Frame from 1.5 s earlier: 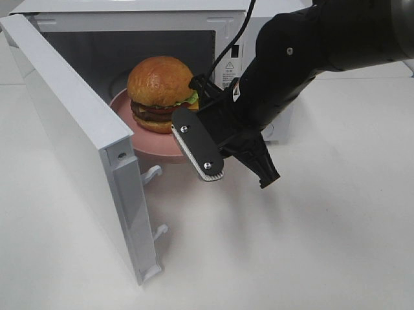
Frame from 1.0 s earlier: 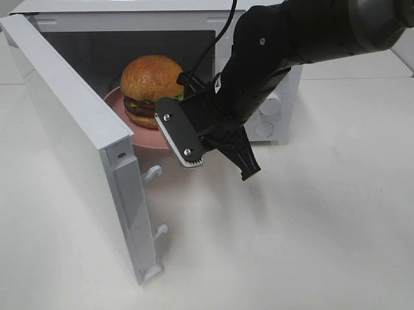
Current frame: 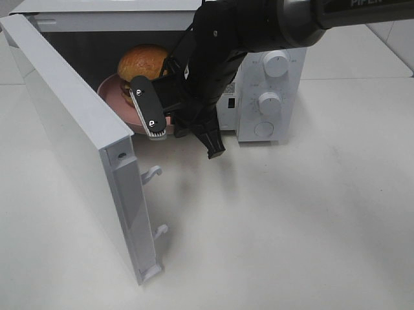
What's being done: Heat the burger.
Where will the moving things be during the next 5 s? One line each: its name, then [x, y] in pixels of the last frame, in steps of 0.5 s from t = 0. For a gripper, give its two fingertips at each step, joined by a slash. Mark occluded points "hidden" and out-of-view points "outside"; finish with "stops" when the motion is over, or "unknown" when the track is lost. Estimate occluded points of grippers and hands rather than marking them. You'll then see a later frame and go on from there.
pink plate: [151, 101] [154, 96] [157, 91] [160, 86] stops
burger: [148, 77] [151, 73] [153, 68] [155, 65] stops
right gripper: [170, 114]/[171, 120] [170, 109]/[171, 115] [170, 104]/[170, 110] [169, 99]/[170, 105] [169, 98]/[170, 104] [170, 96]/[171, 104] [172, 93]/[173, 108] [174, 89]/[176, 112] [182, 86]/[185, 118] [198, 83]/[201, 121] [217, 84]/[219, 126]

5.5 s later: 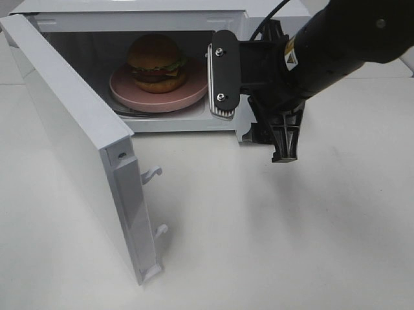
right gripper: [245, 92]/[243, 137] [279, 109]/[274, 158] [363, 121]/[331, 173] [413, 129]/[387, 185] outside outside outside outside outside outside outside

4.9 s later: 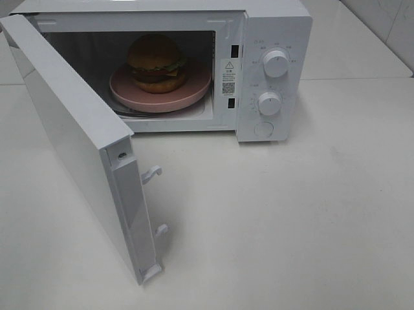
white microwave door: [84, 139] [84, 139] [84, 139] [84, 139] [84, 139] [84, 139] [84, 139] [84, 139] [84, 139] [89, 135] [115, 118]
left gripper: outside outside outside outside outside outside outside outside outside [28, 98]/[29, 103] [62, 95]/[64, 100]

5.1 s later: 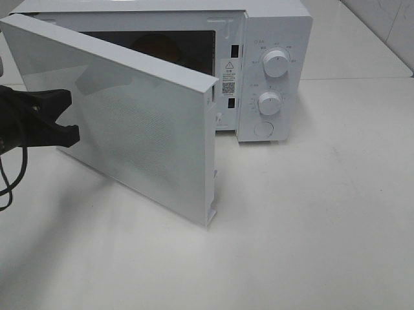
white microwave door: [120, 115] [133, 92] [134, 84] [134, 83] stops
left gripper: [69, 94]/[71, 99] [98, 84]/[100, 89] [129, 80]/[131, 85] [155, 72]/[157, 77] [180, 79]/[182, 85] [207, 66]/[209, 70] [206, 87]/[208, 92] [206, 108]/[208, 113] [169, 160]/[170, 165] [91, 189]/[92, 194] outside

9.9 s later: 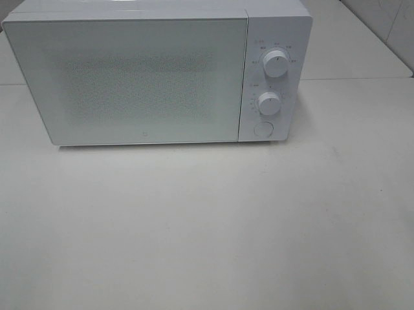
right gripper: outside outside [381, 74]/[413, 75] [367, 84]/[413, 86] [341, 92]/[398, 95] [297, 96]/[360, 100] [264, 95]/[329, 99] [247, 100]/[308, 104] [243, 101]/[301, 103] stops

